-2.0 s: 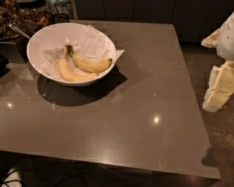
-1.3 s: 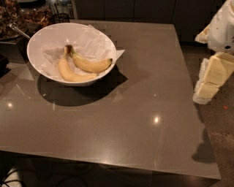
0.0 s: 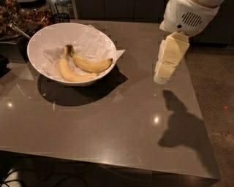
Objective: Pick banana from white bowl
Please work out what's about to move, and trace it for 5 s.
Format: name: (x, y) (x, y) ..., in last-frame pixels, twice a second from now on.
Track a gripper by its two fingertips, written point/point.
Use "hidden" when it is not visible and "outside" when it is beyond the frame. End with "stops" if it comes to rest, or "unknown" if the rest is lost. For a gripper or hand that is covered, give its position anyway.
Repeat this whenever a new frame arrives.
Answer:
robot gripper: (161, 81)/(159, 78) (138, 73)/(137, 70) (127, 69)/(127, 65) (113, 62)/(114, 59) (101, 57)/(103, 54) (93, 55)/(95, 52) (87, 54)/(88, 50) (85, 56)/(87, 52) (83, 58)/(86, 53) (83, 60)/(85, 55) (84, 62)/(87, 57)

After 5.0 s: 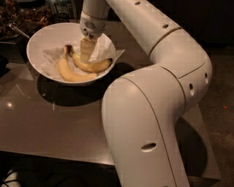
yellow banana: (90, 64) (90, 64) (90, 64) (90, 64) (90, 64) (91, 64) (92, 61) (94, 57) (95, 56) (98, 55) (102, 54)
robot gripper: (84, 62)/(87, 57) (85, 65)/(88, 58) (86, 69)/(88, 60) (85, 71)/(88, 62) (87, 72)/(90, 63) (89, 71)/(91, 64) (91, 69)/(93, 62) (93, 66)/(95, 59) (95, 64)/(97, 57) (97, 64)/(99, 57) (101, 64)/(103, 57)

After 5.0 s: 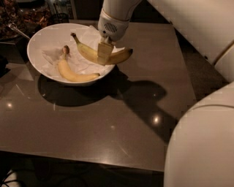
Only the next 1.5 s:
yellow banana: (102, 54) (111, 59) (121, 63) (127, 66)
robot gripper: (101, 64)/(103, 57) (110, 70)/(112, 62) (118, 75)/(120, 67) (124, 79)/(126, 70)

